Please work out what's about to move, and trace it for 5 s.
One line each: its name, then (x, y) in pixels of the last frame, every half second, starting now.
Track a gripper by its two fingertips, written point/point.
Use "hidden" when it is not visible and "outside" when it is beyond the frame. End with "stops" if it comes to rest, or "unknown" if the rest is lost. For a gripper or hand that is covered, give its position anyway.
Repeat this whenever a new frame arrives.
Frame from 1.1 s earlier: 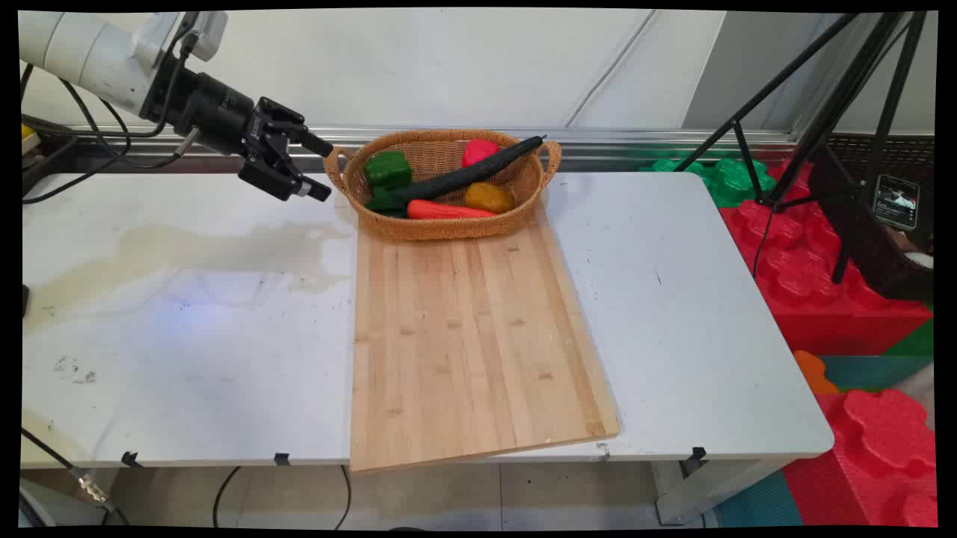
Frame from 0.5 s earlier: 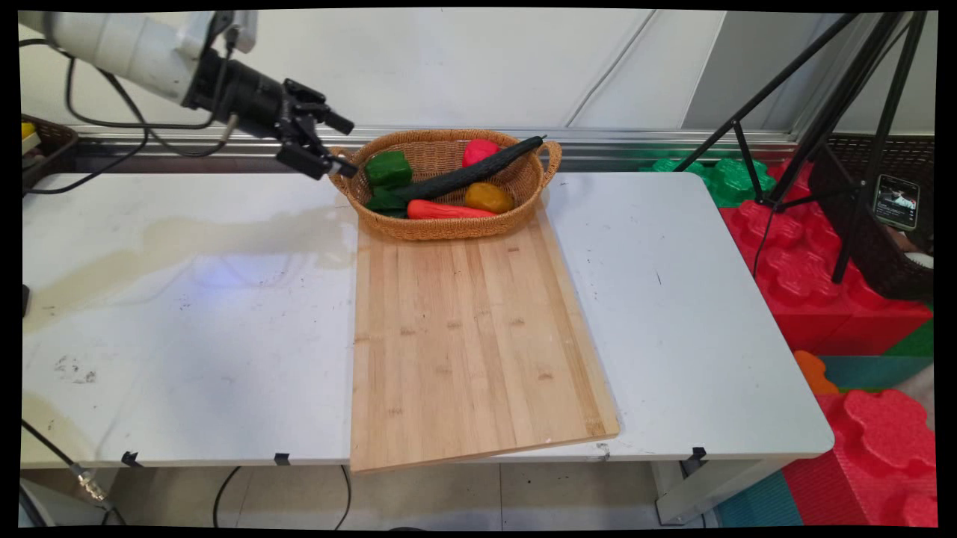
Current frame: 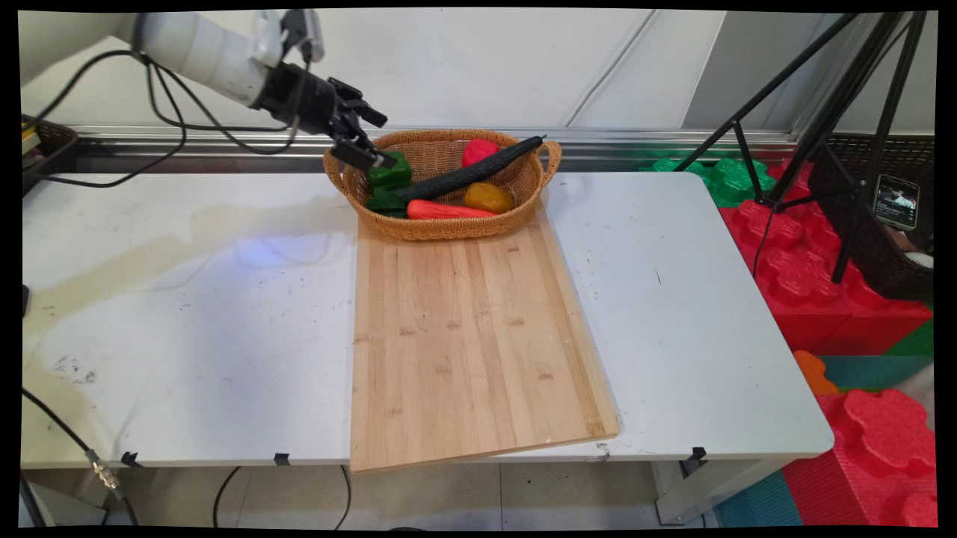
long dark green cucumber: (456, 178) (456, 178) (456, 178) (456, 178) (456, 178) (456, 176) (455, 163) (449, 143) (434, 133) (419, 157) (420, 213)
black two-finger gripper: (386, 120)/(392, 163) (410, 143)/(415, 182) (431, 157)/(435, 194) (444, 163)/(448, 197) (452, 172)/(453, 191) (452, 170)/(453, 188) (449, 158)/(452, 176) (442, 143)/(446, 159) (423, 136)/(427, 153) (406, 158)/(408, 178) (408, 209)/(408, 231)

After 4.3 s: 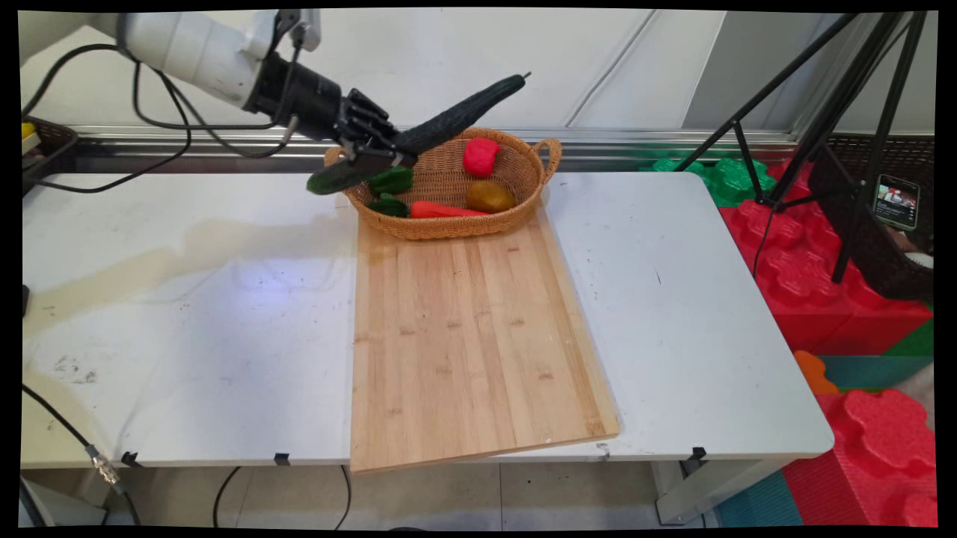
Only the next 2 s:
long dark green cucumber: (419, 139) (420, 194) (421, 250) (431, 289) (447, 316)
black two-finger gripper: (405, 140)/(408, 160) (407, 192)/(408, 213) (409, 244)/(408, 267) (422, 278)/(419, 305) (443, 300)/(438, 331)

